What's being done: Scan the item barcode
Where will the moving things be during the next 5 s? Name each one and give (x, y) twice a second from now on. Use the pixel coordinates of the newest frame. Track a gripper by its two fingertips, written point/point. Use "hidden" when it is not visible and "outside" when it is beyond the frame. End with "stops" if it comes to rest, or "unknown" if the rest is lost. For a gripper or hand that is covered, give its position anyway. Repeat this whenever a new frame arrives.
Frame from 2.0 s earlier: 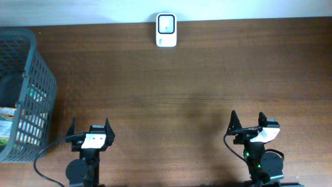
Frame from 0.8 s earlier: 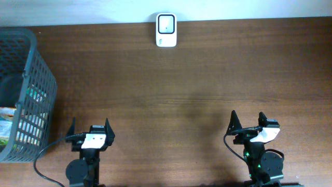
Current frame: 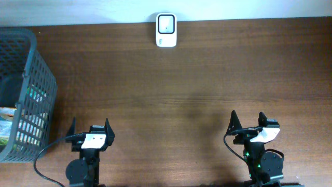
robot's left gripper: (74, 118)/(104, 120) (74, 118)/(104, 120) (75, 113)/(107, 117) (73, 89)/(108, 100) (76, 59)/(109, 73) (61, 44)/(99, 56) outside outside/(3, 97) outside/(8, 114) (1, 143)/(15, 122) (0, 141)/(14, 120)

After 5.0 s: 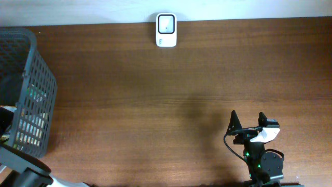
white snack bag: (15, 126) (14, 127) (14, 127) (7, 104) (36, 71) (103, 69) (139, 82) (160, 90) stops
orange tissue pack: (9, 110) (12, 106) (15, 103) (17, 101) (17, 101) hidden hidden (17, 101) hidden (17, 101) (18, 101)
robot's left gripper: (0, 141)/(14, 120) (3, 137)/(11, 124) (6, 128)/(6, 128) outside outside (120, 74)/(120, 74) (151, 84)/(157, 82) (108, 62)/(130, 53) outside/(1, 78) outside/(8, 109) outside/(6, 116)

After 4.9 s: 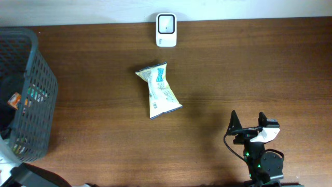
green and yellow pouch: (10, 146) (10, 147) (10, 148) (10, 148) (10, 148) hidden (90, 60) (107, 76) (124, 91) (131, 97) (131, 97)
robot's left gripper: outside/(6, 117) outside/(10, 128) outside/(12, 133) (8, 152)/(14, 142) (13, 145)/(13, 144) outside (91, 65)/(92, 65) (125, 98)/(126, 98) (116, 75)/(131, 73) outside outside/(1, 65)

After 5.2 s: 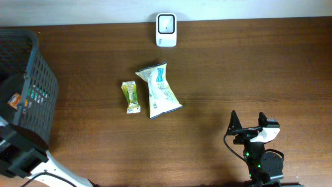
orange tissue pack: (18, 101) (18, 101) (18, 102) (19, 103) hidden hidden hidden (9, 80) (59, 50) (114, 96) (122, 100)
robot's left gripper: outside/(5, 80) outside/(15, 93) (7, 111)/(22, 98) (16, 107)/(20, 104) (11, 110)/(25, 98) (14, 109)/(26, 99) (19, 108)/(25, 103) outside (61, 51)/(71, 49) (112, 99)/(120, 98) (118, 100)/(125, 100)

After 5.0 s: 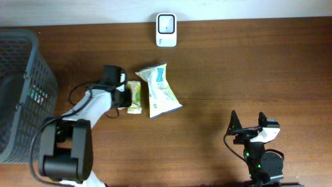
white snack bag: (160, 90) (167, 91) stops
green and yellow pouch: (134, 97) (150, 98) stops
orange tissue pack: (122, 100) (138, 98) stops
teal tissue pack: (37, 95) (37, 95) (37, 95) (37, 95) (40, 95) (42, 95) (42, 95) (41, 92) (36, 83) (32, 73) (89, 93)
robot's left gripper: (119, 101)/(127, 100) (129, 100)/(142, 100) (80, 43)/(110, 38) outside/(3, 40) (9, 89)/(32, 72) (14, 93)/(35, 77) (28, 94)/(43, 83) (37, 96)/(44, 91) (19, 81)/(26, 76) (20, 59)/(32, 54) (102, 89)/(111, 88)

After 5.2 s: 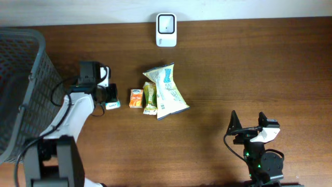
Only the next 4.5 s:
teal tissue pack: (112, 101) (116, 101) (120, 101) stops
robot's left gripper: (106, 95)/(115, 94) (117, 92)/(134, 93) (65, 67)/(91, 69) (30, 70)/(60, 72) (45, 76)/(73, 74) (61, 72)/(90, 68) (44, 76)/(75, 71) stops
robot's right gripper: (233, 111)/(259, 112) (233, 111)/(259, 112) (233, 111)/(259, 112) (233, 111)/(259, 112) (233, 111)/(258, 112) (233, 111)/(259, 112) (233, 111)/(259, 112) (233, 111)/(259, 112) (230, 111)/(255, 110) (208, 99)/(231, 92)

